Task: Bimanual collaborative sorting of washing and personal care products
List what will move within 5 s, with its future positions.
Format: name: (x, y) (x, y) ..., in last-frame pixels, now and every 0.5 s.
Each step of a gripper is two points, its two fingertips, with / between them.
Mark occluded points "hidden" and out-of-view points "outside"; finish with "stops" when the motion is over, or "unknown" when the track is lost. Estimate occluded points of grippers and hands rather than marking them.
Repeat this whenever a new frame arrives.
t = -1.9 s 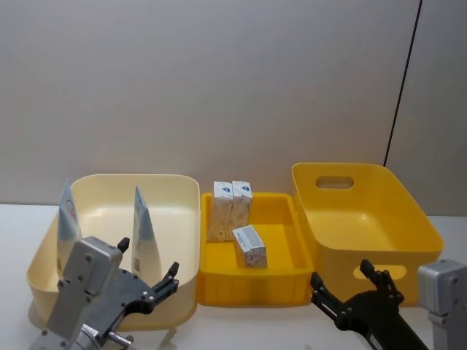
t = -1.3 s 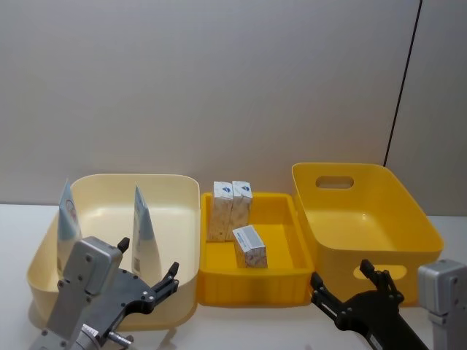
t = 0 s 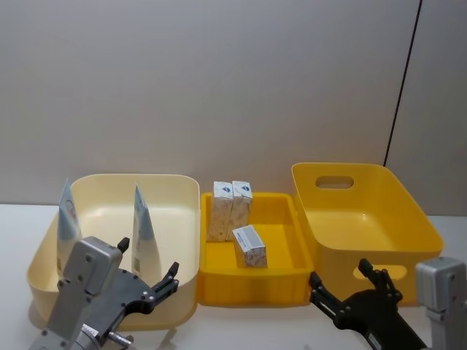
white patterned tissue pack: (250, 254) (250, 254) (250, 254) (250, 254) (250, 254) (250, 254) (250, 254) (250, 254) (250, 254) (253, 244) (271, 215)
robot's right gripper: (313, 275)/(361, 261) (290, 255)/(337, 235) (270, 239)/(317, 218) (247, 240)/(292, 222) (234, 247)/(277, 227) (228, 252)/(269, 231) (231, 252)/(264, 235) (240, 249)/(256, 240) (240, 249)/(256, 241) (241, 238)/(257, 230) (257, 198)/(275, 191)

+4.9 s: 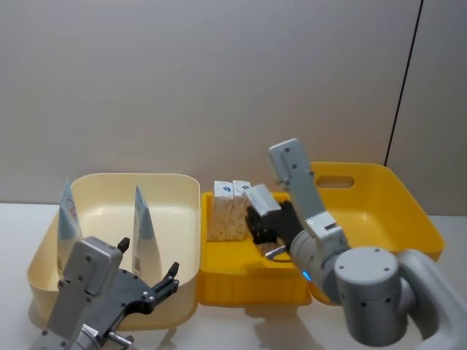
white patterned tissue pack: (263, 219) (299, 199) (335, 178) (371, 157) (359, 202) (347, 246) (345, 255) stops
robot's left gripper: (127, 239)/(174, 263) (127, 239)/(174, 263) (127, 239)/(174, 263) (127, 239)/(174, 263) (127, 239)/(174, 263) (127, 237)/(174, 262) (131, 225)/(176, 247) (124, 214)/(168, 231) (128, 206)/(172, 222) (138, 205)/(166, 215) (147, 209)/(156, 212)
robot's right gripper: (252, 208)/(269, 200) (299, 155)/(318, 148) (359, 132)/(379, 127) (360, 146)/(379, 141) (338, 168)/(368, 159) (326, 178)/(367, 165) (324, 180)/(365, 167) stops

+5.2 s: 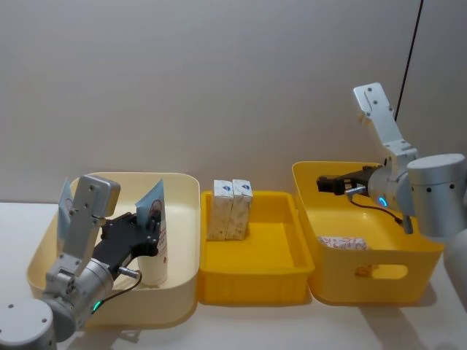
blue and white tube: (152, 236) (152, 236) (152, 236) (153, 229) (157, 193) (165, 151) (173, 120) (175, 117) (175, 119) stops
robot's left gripper: (147, 209)/(156, 212) (147, 209)/(156, 212) (147, 209)/(156, 212) (148, 201)/(157, 204) (150, 170)/(159, 173) (157, 116)/(167, 120) (159, 96)/(169, 98) (160, 94)/(171, 96) (159, 95)/(170, 97) (161, 96)/(172, 98) (161, 99)/(172, 101)
robot's right gripper: (323, 180)/(364, 168) (323, 180)/(364, 168) (323, 180)/(364, 168) (323, 181)/(364, 168) (323, 180)/(364, 168) (315, 176)/(355, 162) (289, 166)/(327, 147) (259, 164)/(294, 140) (242, 178)/(273, 149) (219, 194)/(244, 160) (202, 193)/(223, 155)

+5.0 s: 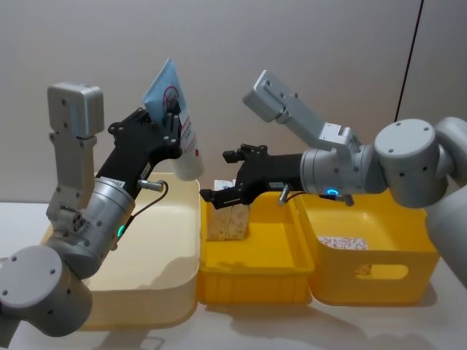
blue and white tube: (176, 122) (177, 125) (172, 128) (168, 129) (166, 131) (166, 133) (166, 133) (178, 125) (194, 116) (225, 103) (284, 94)
robot's left gripper: (161, 99)/(172, 101) (162, 102)/(173, 104) (158, 106)/(169, 108) (154, 108)/(165, 110) (153, 108)/(164, 110) (153, 108)/(163, 110) (152, 108)/(163, 110) (148, 105)/(169, 109) (136, 103)/(182, 112) (132, 103)/(185, 113) (132, 103)/(185, 113)
robot's right gripper: (202, 193)/(223, 155) (192, 188)/(212, 148) (176, 180)/(196, 139) (160, 179)/(181, 139) (155, 176)/(171, 145) (155, 173)/(167, 149) (154, 173)/(166, 149) (154, 174)/(166, 150) (168, 162)/(182, 139) (213, 138)/(229, 117) (272, 128)/(290, 110)

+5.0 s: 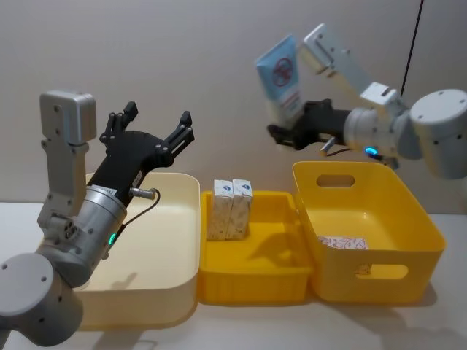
blue and white tube: (284, 94) (328, 101) (340, 121) (352, 141) (341, 214) (348, 229) stops
robot's right gripper: (272, 128)/(290, 110) (317, 136)/(335, 121) (336, 154)/(354, 142) (342, 164)/(362, 150) (341, 169)/(369, 150) (340, 168)/(369, 149) (336, 156)/(365, 134) (331, 139)/(360, 114) (326, 128)/(352, 98) (327, 118)/(347, 80) (339, 111)/(352, 62)

